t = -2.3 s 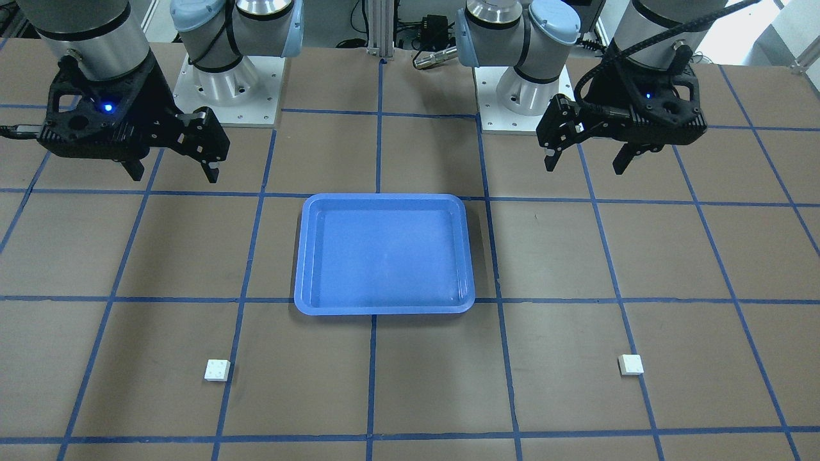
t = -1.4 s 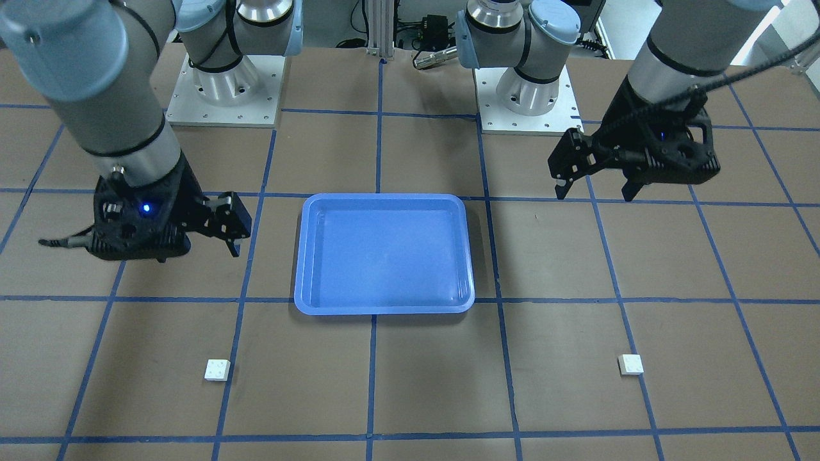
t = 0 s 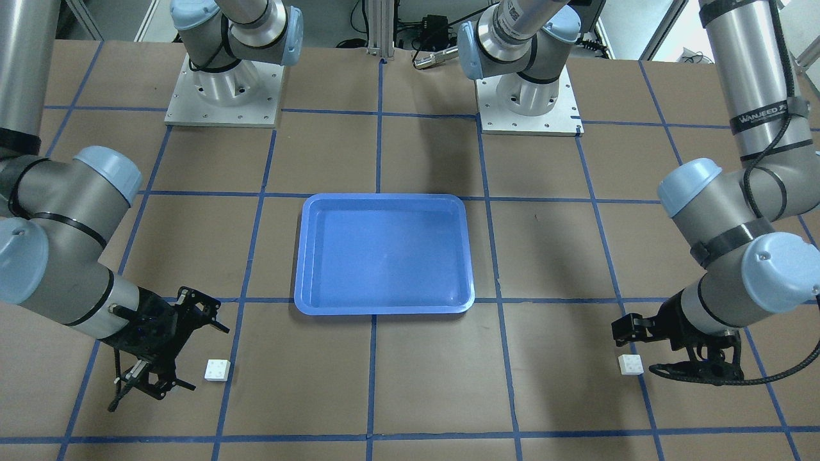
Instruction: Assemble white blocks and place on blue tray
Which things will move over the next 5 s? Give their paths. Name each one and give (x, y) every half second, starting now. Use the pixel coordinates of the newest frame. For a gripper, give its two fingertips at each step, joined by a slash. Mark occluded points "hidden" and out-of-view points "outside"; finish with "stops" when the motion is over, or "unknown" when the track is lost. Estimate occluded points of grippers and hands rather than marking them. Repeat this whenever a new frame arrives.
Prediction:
small white block: (218, 370) (218, 370) (218, 370) (218, 370) (218, 368) (219, 366) (226, 351) (254, 296) (281, 257) (307, 247) (333, 237)
small white block: (630, 365) (630, 365) (630, 365) (622, 360) (589, 341) (556, 323) (517, 301) (461, 270) (420, 249) (410, 247) (399, 244)
robot's left gripper: (669, 344)/(619, 341) (655, 360)/(607, 355) (651, 361)/(609, 357) (646, 360)/(619, 359) (641, 358)/(623, 358) (603, 337)/(585, 337) (518, 292)/(501, 292) (455, 253)/(438, 254) (421, 252)/(405, 255) (405, 253)/(389, 256) (404, 247)/(388, 249)
robot's right gripper: (227, 333)/(196, 385) (211, 336)/(193, 388) (220, 336)/(208, 385) (227, 334)/(217, 384) (226, 337)/(215, 384) (224, 349)/(216, 380) (221, 354)/(215, 373) (240, 302)/(235, 320) (292, 233)/(290, 249) (325, 215)/(324, 231) (339, 228)/(338, 243)

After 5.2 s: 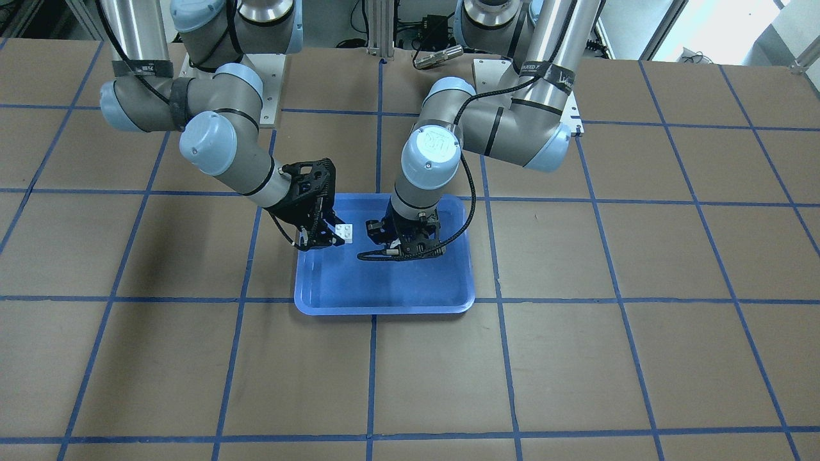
small white block: (343, 233) (352, 239) (360, 244) (369, 248) (377, 248) stops
robot's left gripper: (403, 245)/(387, 247) (408, 243)/(381, 246) (435, 249)/(393, 252) (431, 255)/(422, 256) (421, 252)/(420, 253) (419, 252)/(417, 252) (419, 252)/(417, 252) (420, 252)/(416, 252) (418, 253)/(414, 253) (409, 251)/(406, 252) (408, 251)/(404, 251)
robot's right gripper: (344, 227)/(343, 242) (346, 231)/(346, 246) (352, 238)/(352, 252) (371, 243)/(371, 257) (379, 243)/(378, 258) (381, 243)/(381, 258) (380, 244)/(379, 275) (369, 238)/(360, 276) (348, 194)/(330, 233) (311, 141)/(274, 176) (274, 116)/(215, 142)

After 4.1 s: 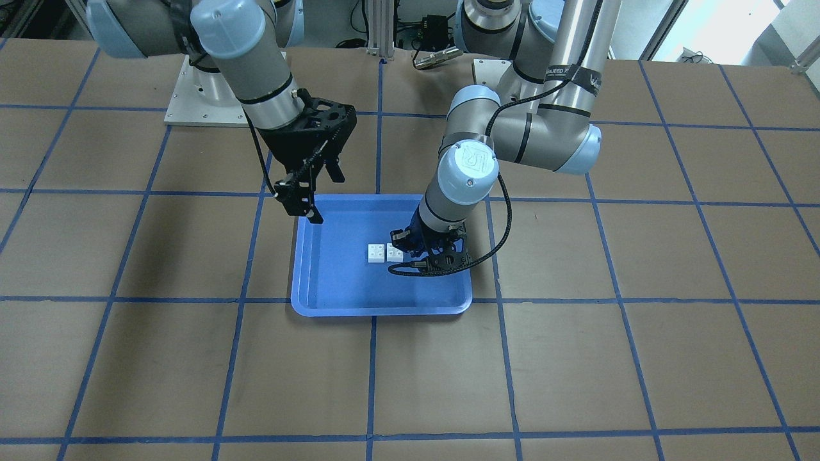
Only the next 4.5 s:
robot's left gripper: (415, 253)/(412, 253) (409, 251)/(405, 251) (407, 251)/(404, 251) (406, 251)/(402, 251) (405, 251)/(402, 251) (410, 255)/(404, 255) (453, 250)/(435, 250) (543, 226)/(493, 220) (616, 188)/(553, 185) (622, 185)/(558, 181)
robot's right gripper: (341, 184)/(320, 222) (306, 129)/(265, 163) (267, 115)/(205, 139) (238, 107)/(168, 125) (199, 126)/(125, 131) (210, 139)/(143, 134) (210, 134)/(144, 128) (221, 143)/(155, 141) (217, 149)/(149, 147) (218, 149)/(151, 147)

